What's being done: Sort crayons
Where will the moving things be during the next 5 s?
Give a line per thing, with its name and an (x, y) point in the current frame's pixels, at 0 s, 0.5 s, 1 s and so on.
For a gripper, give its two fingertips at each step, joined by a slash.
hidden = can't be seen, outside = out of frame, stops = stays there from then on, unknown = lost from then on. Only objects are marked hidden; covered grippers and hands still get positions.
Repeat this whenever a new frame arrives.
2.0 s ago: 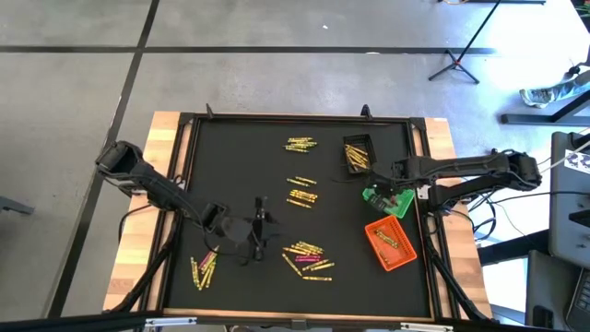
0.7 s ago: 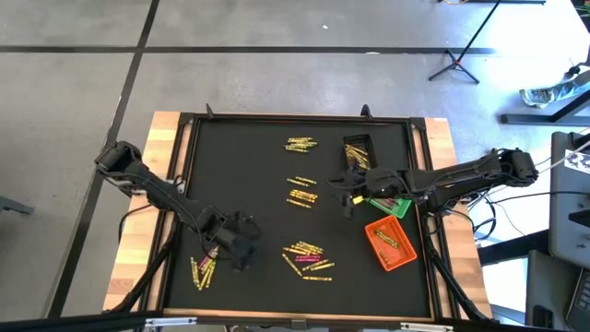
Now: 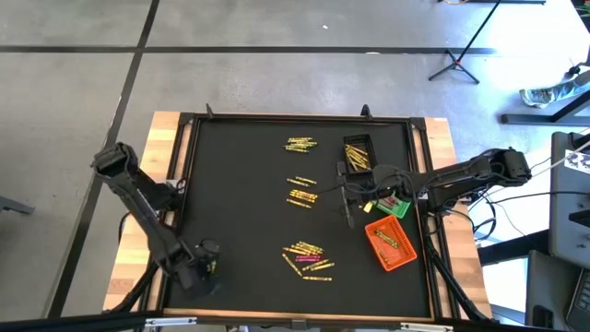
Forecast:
pink crayon: hidden hidden hidden hidden hidden hidden hidden (246, 234) (278, 227) (291, 223) (300, 224)
left gripper: (207, 255)/(204, 266) (207, 255)/(207, 264) (206, 254)/(211, 262) (206, 254)/(214, 261) (206, 254)/(212, 259) (207, 254)/(211, 258) (219, 242)/(222, 245) (247, 231)/(249, 235) (279, 225)/(279, 229) (292, 221)/(292, 225) (298, 223)/(298, 226)
right gripper: (322, 191)/(325, 207) (322, 191)/(325, 207) (322, 191)/(325, 207) (322, 191)/(325, 207) (322, 191)/(325, 207) (322, 191)/(325, 207) (322, 192)/(325, 209) (319, 193)/(324, 214) (320, 204)/(325, 226) (308, 215)/(312, 231) (303, 222)/(305, 230)

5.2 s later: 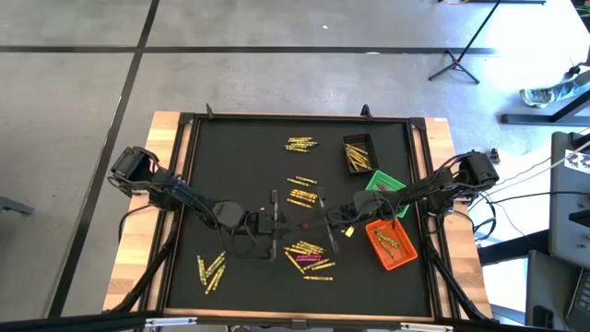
pink crayon: (302, 226) (319, 215) (353, 205) (381, 197) (385, 201) (385, 200) (385, 200) hidden hidden hidden hidden
left gripper: (299, 225)/(299, 229) (292, 218)/(292, 231) (294, 217)/(294, 228) (295, 216)/(295, 226) (295, 216)/(295, 226) (295, 216)/(295, 226) (293, 216)/(293, 226) (267, 228)/(264, 238) (239, 243)/(233, 253) (208, 259)/(201, 270) (206, 267)/(196, 272)
right gripper: (303, 224)/(304, 228) (315, 213)/(315, 217) (350, 203)/(350, 206) (378, 195)/(379, 199) (381, 197)/(382, 203) (371, 189)/(373, 199) (362, 186)/(364, 197) (341, 189)/(342, 201) (330, 189)/(330, 203) (326, 188)/(326, 203) (325, 188)/(325, 203)

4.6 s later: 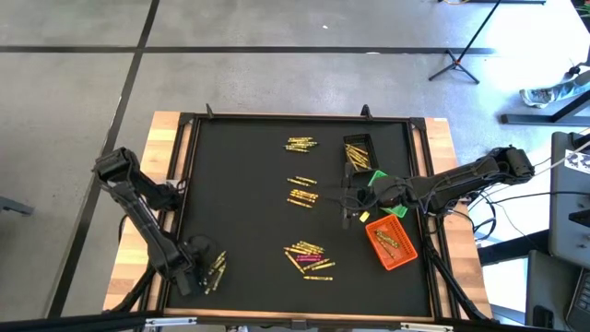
yellow-green crayon: hidden hidden hidden hidden hidden (231, 261) (245, 253) (267, 240) (289, 227) (295, 222) (316, 225)
left gripper: (202, 263)/(195, 273) (206, 267)/(197, 272) (207, 267)/(199, 272) (209, 267)/(206, 270) (220, 263)/(218, 266) (230, 259)/(230, 263) (248, 250)/(248, 254) (270, 237)/(271, 241) (293, 225)/(293, 229) (296, 220)/(296, 224) (289, 218)/(288, 232)
right gripper: (325, 188)/(325, 203) (325, 188)/(325, 203) (325, 188)/(325, 203) (325, 189)/(325, 203) (325, 191)/(325, 206) (324, 194)/(325, 209) (319, 202)/(321, 217) (312, 214)/(314, 229) (305, 227)/(308, 241) (301, 220)/(301, 225) (315, 223)/(315, 227)

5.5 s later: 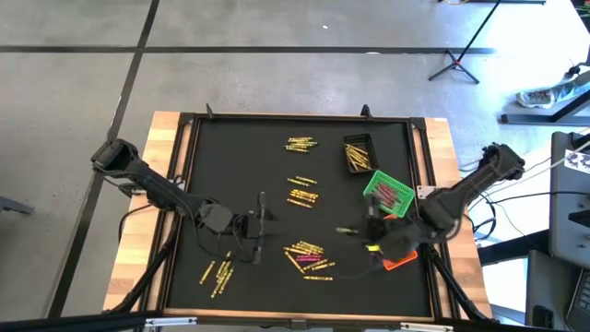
yellow-green crayon: (349, 231) (361, 234) (372, 238) (382, 241) (383, 242) (383, 243) hidden (385, 246) stops
left gripper: (279, 219)/(277, 237) (280, 218)/(279, 235) (281, 216)/(280, 234) (283, 214)/(282, 232) (285, 216)/(284, 231) (282, 220)/(280, 233) (251, 237)/(249, 248) (221, 255)/(224, 264) (211, 264)/(215, 270) (211, 267)/(215, 270) (233, 258)/(236, 261)
right gripper: (348, 229)/(348, 232) (359, 232)/(360, 236) (371, 236)/(372, 240) (380, 238)/(381, 243) (375, 235)/(377, 244) (368, 229)/(369, 243) (351, 215)/(348, 231) (340, 208)/(336, 222) (337, 207)/(334, 220) (336, 208)/(333, 222) (331, 213)/(329, 231)

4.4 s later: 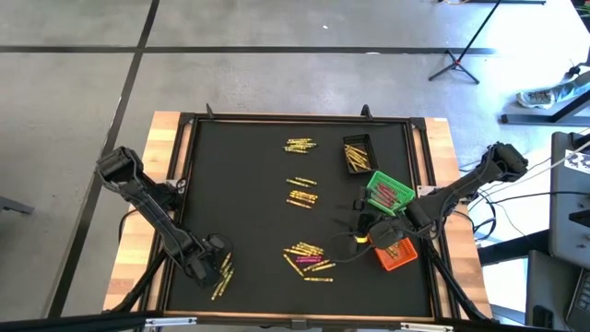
yellow crayon: hidden hidden (259, 249) (270, 246) (289, 242) (298, 240) (317, 230) (345, 183) (357, 158) stops
left gripper: (206, 268)/(211, 272) (229, 260)/(232, 263) (251, 251)/(253, 254) (271, 244)/(272, 248) (290, 240)/(290, 243) (298, 237)/(298, 242) (293, 235)/(293, 245) stops
right gripper: (337, 207)/(334, 220) (332, 212)/(329, 229) (327, 218)/(325, 237) (319, 225)/(317, 242) (307, 233)/(307, 244) (302, 237)/(303, 243) (314, 227)/(313, 230) (339, 180)/(338, 184) (352, 155)/(351, 159) stops

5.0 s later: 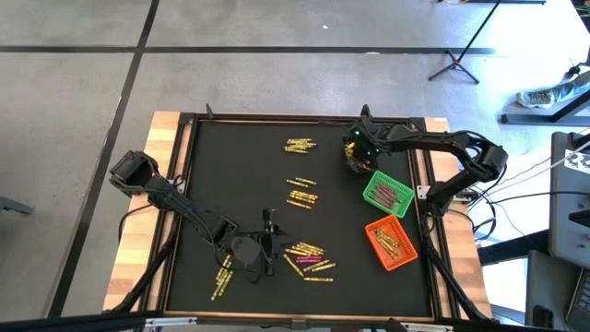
yellow crayon: (223, 267) (223, 267) hidden hidden hidden hidden hidden hidden (289, 231) stops
left gripper: (290, 234)/(291, 246) (282, 236)/(283, 248) (257, 245)/(261, 255) (222, 259)/(230, 266) (222, 261)/(228, 266) (221, 263)/(226, 267) (227, 261)/(230, 264) (254, 248)/(256, 251) (282, 234)/(283, 238) (294, 229)/(293, 233) (294, 230)/(294, 234)
right gripper: (355, 154)/(353, 162) (343, 151)/(342, 163) (335, 168)/(336, 182) (329, 198)/(333, 214) (329, 198)/(333, 214) (329, 198)/(333, 214) (328, 199)/(332, 215) (324, 204)/(329, 220) (320, 208)/(325, 225) (315, 214)/(320, 229) (309, 222)/(313, 232)

